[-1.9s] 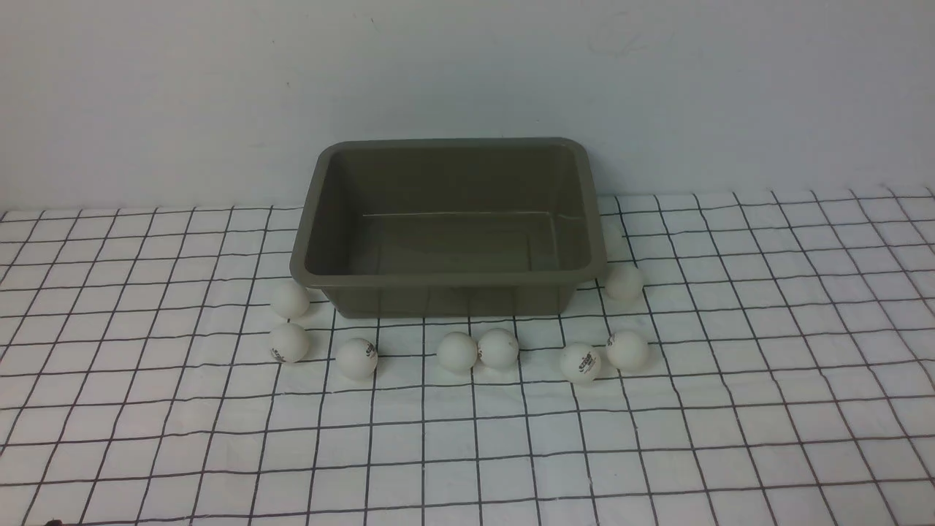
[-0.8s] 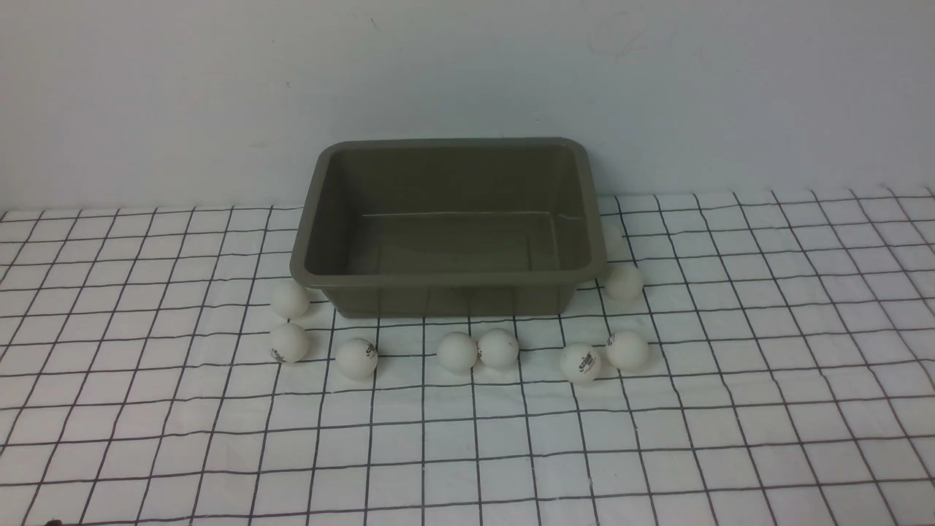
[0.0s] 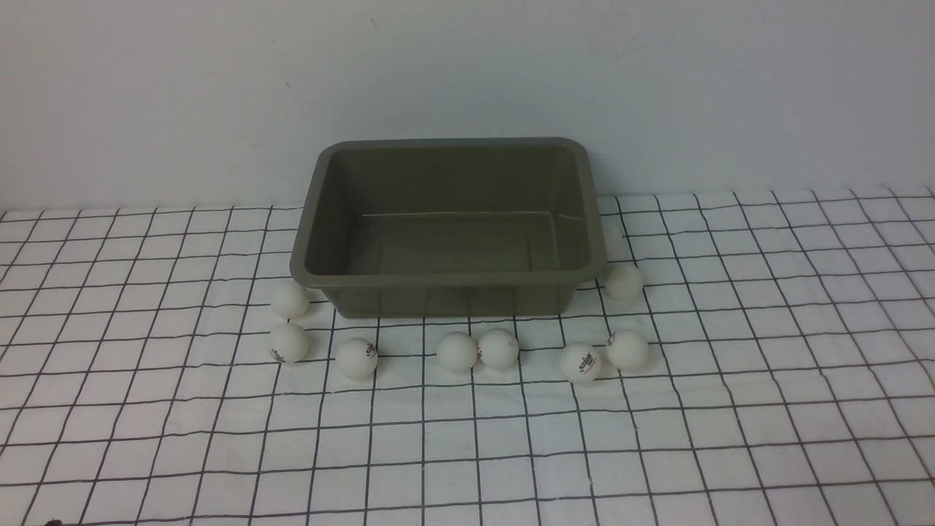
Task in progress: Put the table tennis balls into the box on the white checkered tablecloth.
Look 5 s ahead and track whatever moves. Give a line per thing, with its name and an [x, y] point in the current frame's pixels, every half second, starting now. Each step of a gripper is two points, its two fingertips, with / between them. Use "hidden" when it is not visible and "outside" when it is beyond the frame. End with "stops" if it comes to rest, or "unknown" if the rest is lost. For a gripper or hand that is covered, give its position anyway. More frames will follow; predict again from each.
robot's right gripper: outside outside outside outside [815, 298]/[870, 275] [694, 304]/[731, 288] [626, 334]/[659, 311] [621, 350]/[654, 328] [616, 341]/[649, 320] [613, 344]/[647, 323] [613, 357]/[642, 340]

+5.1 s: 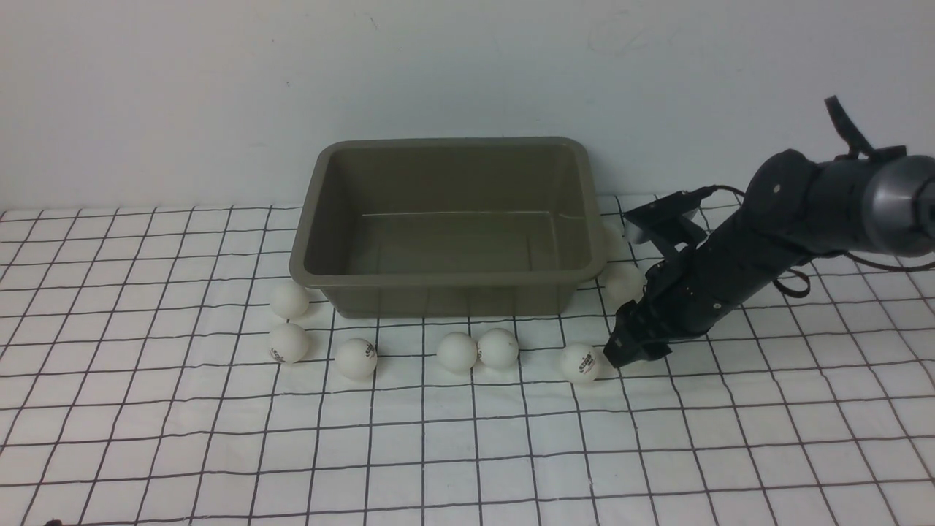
white table tennis ball: hidden hidden [557, 175] [543, 252] [546, 262] [539, 237] [544, 225] [544, 231] [538, 245] [536, 248] [535, 240]
robot's right gripper: [614, 359]/[639, 344] [660, 291]/[688, 270] [550, 190]/[577, 174] [529, 221]/[555, 201] [623, 76]/[659, 51] outside [709, 244]/[743, 235] [585, 347]/[615, 326] [581, 352]/[617, 330] [569, 365]/[603, 344] [564, 364]/[600, 344]

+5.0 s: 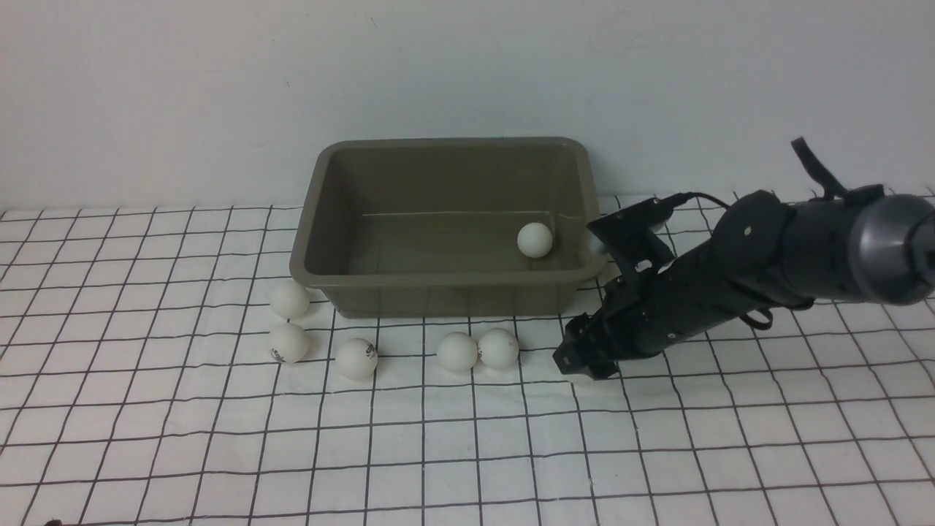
white table tennis ball: hidden [574, 370] [569, 330] [562, 279] [555, 229] [533, 236] [506, 257] [480, 278] stops
robot's right gripper: [564, 364]/[600, 344] [553, 364]/[585, 348] [569, 378]/[596, 362] [614, 321]/[642, 299] [566, 247]/[595, 227] [503, 222]/[529, 202] [604, 95]/[645, 74] outside outside outside [733, 185]/[768, 176]

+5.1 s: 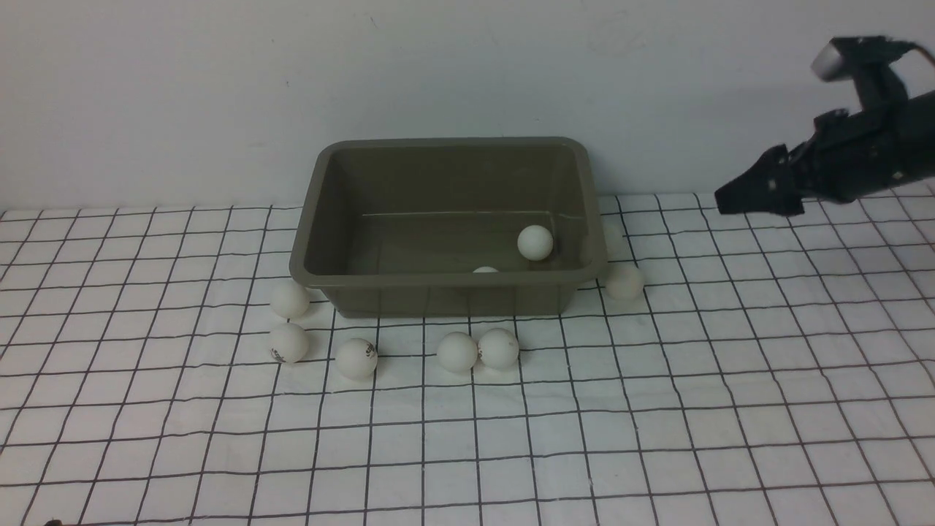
white table tennis ball: [624, 282] [624, 282] [624, 282] [620, 278] [618, 256] [604, 242] stops
robot's right gripper: [726, 196]/[760, 186] [646, 238]/[676, 216] [634, 267]/[663, 244] [615, 285]/[644, 263] [637, 265]/[642, 262] [672, 197]/[672, 197] [644, 187]/[649, 184] [619, 204]/[644, 192] [614, 220]/[642, 206] [606, 217]/[638, 200] [603, 232]/[635, 216]

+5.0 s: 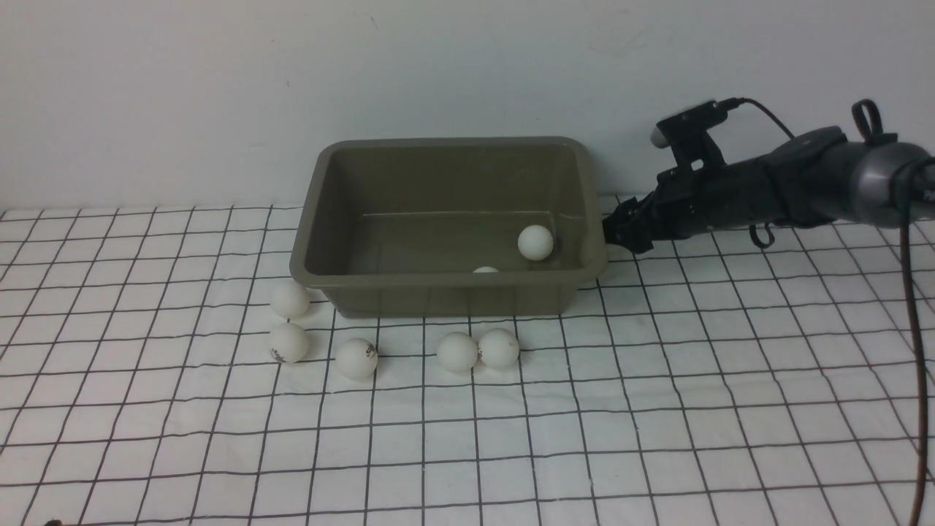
white table tennis ball: [535, 243] [530, 244] [530, 244] [530, 244] [534, 231] [538, 221] [538, 228] [539, 237] [536, 237] stops
white table tennis ball: [485, 282] [481, 286] [480, 285] [479, 283] [449, 283] [413, 284] [394, 286] [404, 285] [400, 285] stops
white table tennis ball: [603, 241] hidden hidden [565, 186] hidden hidden hidden hidden hidden hidden hidden
robot's right gripper: [603, 232]/[635, 216] [585, 244]/[615, 229] [619, 195]/[643, 178] [562, 194]/[581, 175] [547, 193]/[577, 160] [650, 212]/[669, 179] [626, 216]/[640, 178] [606, 211]/[618, 181] [596, 226]/[609, 199] [579, 224]/[591, 200] [599, 200]/[613, 178]

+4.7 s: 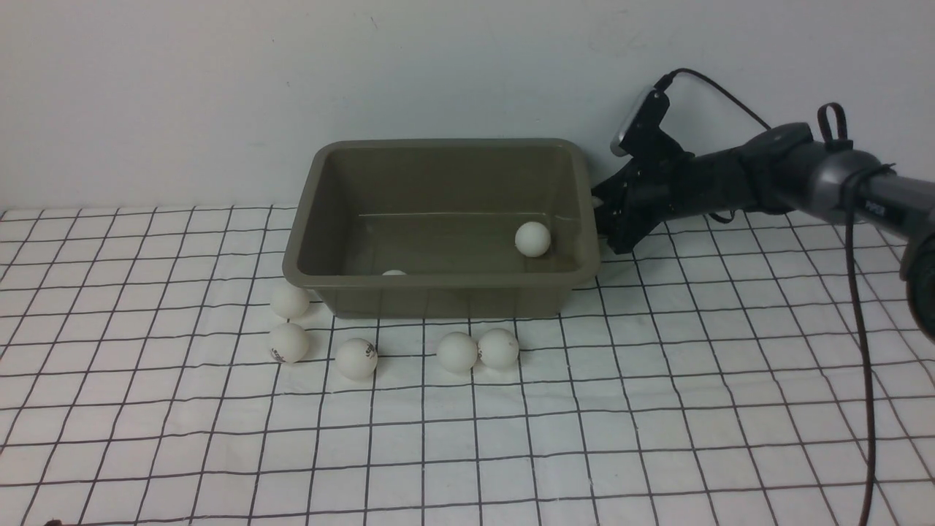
white table tennis ball: [532, 238] [531, 242] [532, 244] [529, 222] [534, 214] stops
white table tennis ball: hidden hidden [535, 185] [479, 282] [439, 284] [422, 285] stops
white table tennis ball: [457, 352] [457, 352] [457, 352] [457, 352] [457, 352] [457, 352] [457, 352] [457, 352] [457, 352] [454, 352] [430, 345]
robot's right gripper: [582, 219]/[596, 196] [614, 163]/[629, 140] [522, 188]/[530, 165] [525, 133]/[554, 106] [717, 1]/outside [686, 155]/[727, 127] [529, 330]/[574, 302] [488, 354]/[538, 342] [491, 343]/[535, 337] [488, 335]/[531, 330] [474, 346]/[507, 340]

